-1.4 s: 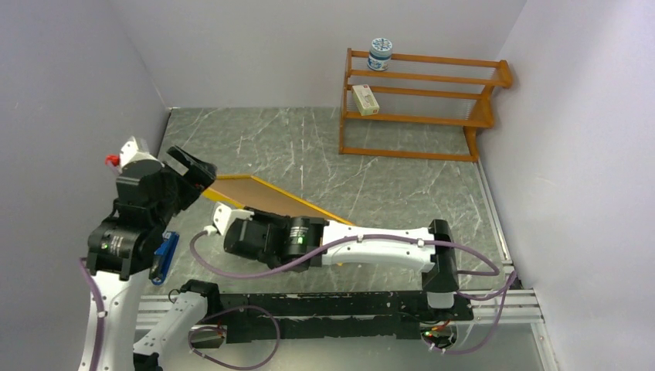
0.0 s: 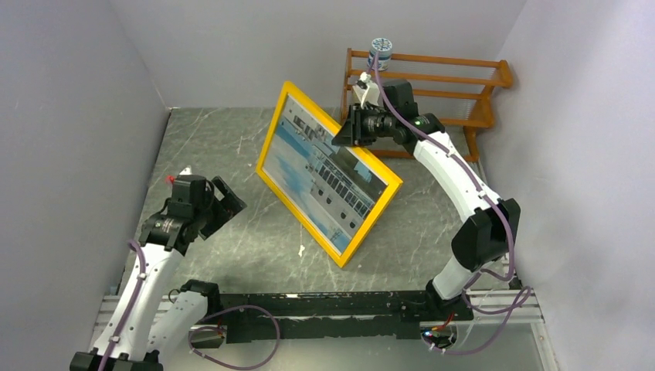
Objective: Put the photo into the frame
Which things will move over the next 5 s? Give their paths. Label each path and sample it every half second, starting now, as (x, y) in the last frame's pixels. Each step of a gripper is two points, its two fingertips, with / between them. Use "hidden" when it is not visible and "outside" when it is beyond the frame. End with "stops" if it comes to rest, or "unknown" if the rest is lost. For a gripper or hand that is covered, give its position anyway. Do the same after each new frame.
yellow picture frame with photo: (321, 174) (316, 194) (315, 212) (315, 219) stops
robot's left gripper: (222, 223)/(244, 204) (235, 241)/(255, 221) (232, 239)/(253, 219) (235, 242)/(256, 223) (242, 222)/(262, 205) (253, 212)/(271, 197) (275, 192)/(291, 181) (291, 176)/(308, 168) (252, 171)/(276, 159) (228, 239)/(250, 219) (234, 258)/(254, 237)
robot's right gripper: (334, 141)/(338, 141) (343, 168)/(347, 170) (353, 203)/(356, 206) (357, 217)/(362, 220) (360, 222)/(374, 232) (362, 218)/(378, 227) (358, 232)/(371, 239) (350, 242)/(362, 252) (378, 217)/(396, 228) (384, 185)/(403, 195) (382, 190)/(400, 199)

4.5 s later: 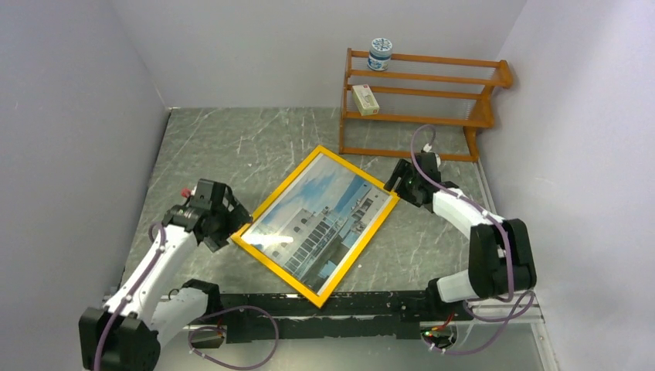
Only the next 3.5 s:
robot's left gripper: (228, 241)/(250, 222) (236, 258)/(255, 237) (244, 255)/(261, 233) (246, 243)/(264, 223) (244, 211)/(263, 194) (242, 201)/(259, 184) (246, 191)/(264, 174) (209, 175)/(234, 158)
robot's right gripper: (385, 186)/(403, 196) (383, 190)/(400, 198) (382, 178)/(400, 186) (383, 190)/(399, 198) (387, 211)/(401, 220) (376, 220)/(388, 229) (381, 229)/(396, 240) (417, 187)/(439, 200)

